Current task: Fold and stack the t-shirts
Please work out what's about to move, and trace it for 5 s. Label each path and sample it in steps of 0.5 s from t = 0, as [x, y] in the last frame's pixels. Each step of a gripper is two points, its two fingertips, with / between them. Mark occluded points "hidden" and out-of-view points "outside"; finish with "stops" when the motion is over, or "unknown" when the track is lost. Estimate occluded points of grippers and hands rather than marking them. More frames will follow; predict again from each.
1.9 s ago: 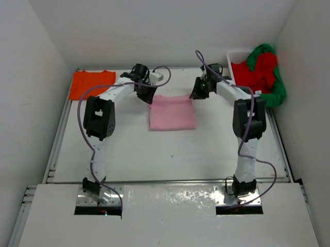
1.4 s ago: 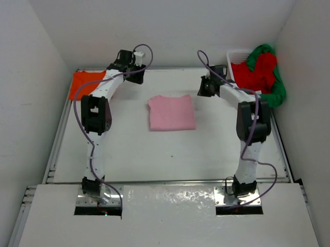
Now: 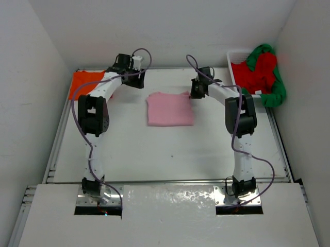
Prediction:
pink t-shirt: [170, 110] [171, 110] [171, 110] [166, 107] [151, 100] [135, 92] [120, 86] [105, 81] [98, 81] [97, 84] [94, 84]
robot's left gripper: [136, 84]/[144, 87] [139, 97]/[152, 100] [146, 114]/[156, 113] [157, 115]/[158, 115] [141, 107]/[142, 107] [117, 86]/[118, 86] [109, 78]/[110, 78] [91, 69]/[92, 70] [85, 79]/[86, 79] [80, 84]/[82, 84] [67, 85]/[81, 85]
robot's right gripper: [191, 97]/[192, 97] [192, 102]/[199, 102] [186, 109]/[192, 110] [184, 108]/[190, 110] [192, 107]/[199, 108] [194, 106]/[202, 107] [196, 108]/[203, 109] [197, 109]/[205, 110] stops

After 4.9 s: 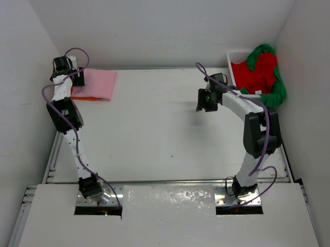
robot's left gripper: [68, 85]/[82, 84] [62, 87]/[76, 85] [72, 84]/[88, 88] [89, 93]/[102, 104] [91, 97]/[97, 102] [95, 100]/[96, 100] [99, 99]/[100, 100] [93, 90]/[106, 101] [95, 79]/[110, 90] [99, 90]/[99, 90] [110, 119]/[111, 119]
robot's right gripper: [198, 110]/[205, 111] [198, 110]/[205, 110] [198, 109]/[206, 109] [198, 113]/[205, 113] [197, 113]/[205, 114] [198, 113]/[205, 114] [198, 113]/[205, 114] [198, 113]/[205, 114] [197, 113]/[205, 113] [198, 112]/[205, 112] [201, 124]/[209, 124]

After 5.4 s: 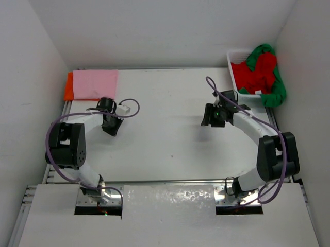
red t-shirt: [256, 75] [256, 75] [256, 75] [256, 75] [256, 75] [256, 75] [256, 75] [253, 72] [254, 65] [256, 59] [236, 69]
robot's left gripper: [115, 134]/[117, 135] [118, 135]/[119, 136] [117, 133]/[120, 134] [117, 129]/[120, 131] [116, 126]/[120, 128] [115, 127]/[119, 129] [113, 122]/[117, 125] [111, 123]/[115, 125] [112, 120]/[116, 122] [114, 113]/[119, 116] [115, 110]/[120, 113]
robot's right gripper: [202, 124]/[211, 125] [204, 122]/[213, 123] [211, 107]/[221, 108] [213, 114]/[224, 115] [230, 95]/[243, 98] [256, 64]/[267, 68] [259, 85]/[261, 85] [268, 68]/[268, 68] [271, 38]/[272, 39] [287, 9]/[287, 9] outside

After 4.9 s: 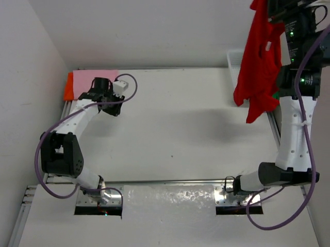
red t-shirt: [259, 63] [166, 88] [156, 109] [156, 109] [156, 109] [157, 108] [157, 108] [157, 108] [157, 107] [156, 106] [153, 97]
robot's left gripper: [115, 111]/[120, 113] [105, 99]/[111, 101] [98, 100]/[105, 102] [75, 109]/[82, 108] [76, 112]/[83, 111] [89, 108]/[94, 109] [127, 120]/[133, 125] [110, 122]/[120, 127] [113, 123]/[122, 127] [122, 119]/[123, 119] [113, 86]/[114, 87]
robot's right gripper: outside [187, 25]/[188, 25] [175, 93]/[189, 89] [112, 151]/[115, 138] [119, 145]/[119, 145] [153, 113]/[154, 113] [208, 113]/[208, 113] [177, 105]/[185, 103] [170, 117]/[178, 114] [170, 110]/[171, 110] [183, 76]/[183, 76]

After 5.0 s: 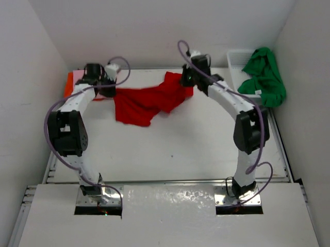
red t-shirt: [152, 99] [162, 77] [168, 119] [166, 119] [170, 108] [176, 87] [180, 85] [178, 117] [179, 125] stops
robot's left gripper: [114, 94]/[115, 94] [116, 63]/[117, 64] [107, 146]/[110, 154] [101, 128]/[111, 131] [108, 130]/[116, 132] [116, 122]/[116, 122] [108, 81]/[109, 82] [101, 99]/[102, 100] [107, 111]/[108, 112] [107, 115]/[108, 115] [107, 115]/[107, 115]
robot's right gripper: [181, 81]/[182, 81] [209, 66]/[210, 66] [210, 132]/[218, 131] [209, 135]/[219, 136] [205, 133]/[209, 133] [202, 99]/[203, 99] [217, 60]/[217, 60] [224, 96]/[225, 96] [204, 92]/[215, 93] [189, 121]/[204, 119] [185, 149]/[196, 150]

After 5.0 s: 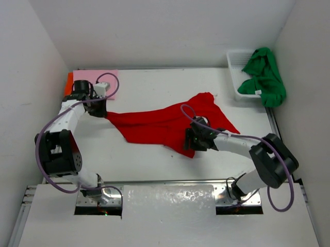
red t-shirt: [179, 126] [172, 109] [174, 81] [157, 79] [118, 96] [85, 111] [149, 100] [194, 88] [181, 100] [180, 101] [175, 97]
robot's left gripper: [107, 115]/[107, 115] [106, 100]/[107, 100] [99, 23]/[100, 23] [105, 67]/[106, 67] [78, 32]/[79, 33] [98, 58]/[100, 59] [171, 38]/[172, 39] [156, 28]/[157, 28] [167, 41]/[169, 42] [160, 47]/[162, 48] [130, 49]/[131, 49]
robot's right gripper: [184, 148]/[194, 149] [196, 123]/[196, 123] [228, 25]/[229, 25] [229, 78]/[229, 78] [273, 47]/[274, 47] [226, 89]/[226, 89] [221, 97]/[222, 97] [214, 97]/[223, 98] [197, 108]/[210, 109] [193, 112]/[193, 112] [207, 104]/[207, 104]

